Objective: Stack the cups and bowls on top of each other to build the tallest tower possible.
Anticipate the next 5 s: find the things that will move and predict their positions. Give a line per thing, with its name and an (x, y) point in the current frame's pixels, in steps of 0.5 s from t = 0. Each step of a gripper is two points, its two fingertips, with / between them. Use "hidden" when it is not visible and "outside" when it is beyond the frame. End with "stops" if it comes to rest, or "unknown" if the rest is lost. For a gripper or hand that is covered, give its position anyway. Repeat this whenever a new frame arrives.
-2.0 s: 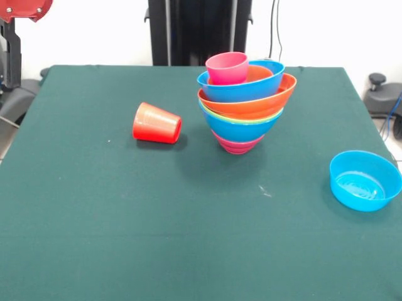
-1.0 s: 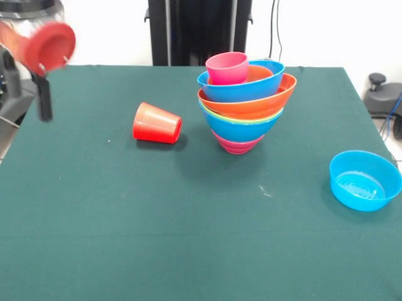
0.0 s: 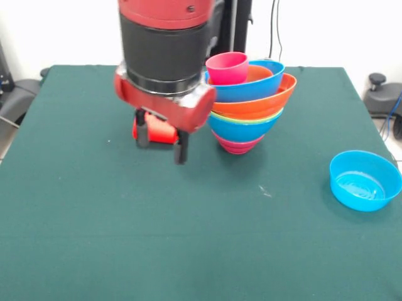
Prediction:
gripper: (170, 163)/(144, 149) (207, 152)/(178, 139) (247, 155)/(215, 141) (297, 160)/(263, 148) (323, 172)/(291, 162) (333, 181)/(304, 172) (333, 184)/(306, 176) (339, 185)/(311, 176) (355, 184)/(326, 175) (372, 180)/(342, 173) (367, 177)/(340, 170)

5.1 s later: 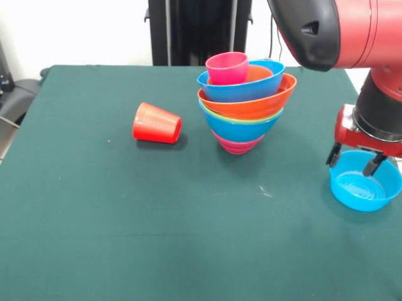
light blue plastic bowl: (366, 181) (365, 180) (363, 179) (355, 177) (349, 181) (350, 177) (362, 184) (369, 192) (370, 204) stops
gripper: (367, 177)/(339, 170) (354, 177)/(329, 170) (338, 189)/(314, 181) (329, 203)/(305, 196) (322, 206)/(298, 199) (318, 197)/(295, 189) (326, 187)/(304, 180) (336, 184)/(313, 178) (351, 177)/(327, 172) (360, 180)/(334, 175) (369, 186)/(343, 181)

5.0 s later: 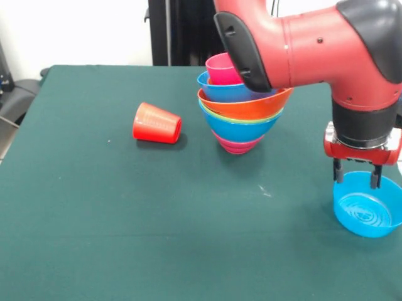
light blue plastic bowl: (370, 204) (366, 196) (339, 185) (318, 181) (309, 180) (309, 180) (310, 181) (310, 181) (308, 182) stops
gripper: (372, 189)/(345, 184) (362, 193)/(336, 187) (333, 196)/(309, 190) (310, 195)/(287, 187) (304, 196)/(281, 187) (306, 196)/(282, 187) (308, 195)/(285, 187) (311, 197)/(287, 188) (316, 203)/(291, 194) (310, 201)/(285, 192) (297, 195)/(273, 185)

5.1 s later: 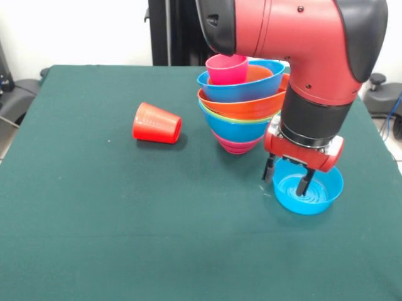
gripper: (297, 195)/(273, 185) (285, 191)/(261, 181) (280, 193)/(257, 183) (283, 197)/(259, 187) (293, 194)/(269, 185) (304, 183)/(281, 174) (302, 179)/(279, 171) (292, 179)/(269, 171) (285, 180)/(263, 172) (286, 189)/(263, 181) (281, 198)/(259, 191)

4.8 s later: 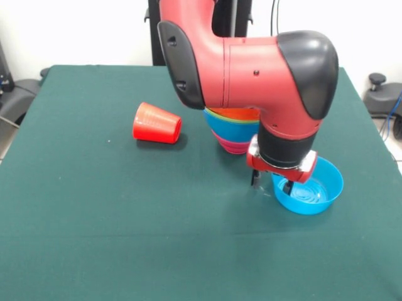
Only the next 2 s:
light blue plastic bowl: (308, 184) (308, 185) (306, 187) (307, 189) (315, 171)
gripper: (282, 197)/(260, 190) (280, 200)/(258, 192) (272, 198)/(272, 198) (273, 189)/(273, 189) (277, 171)/(277, 171)

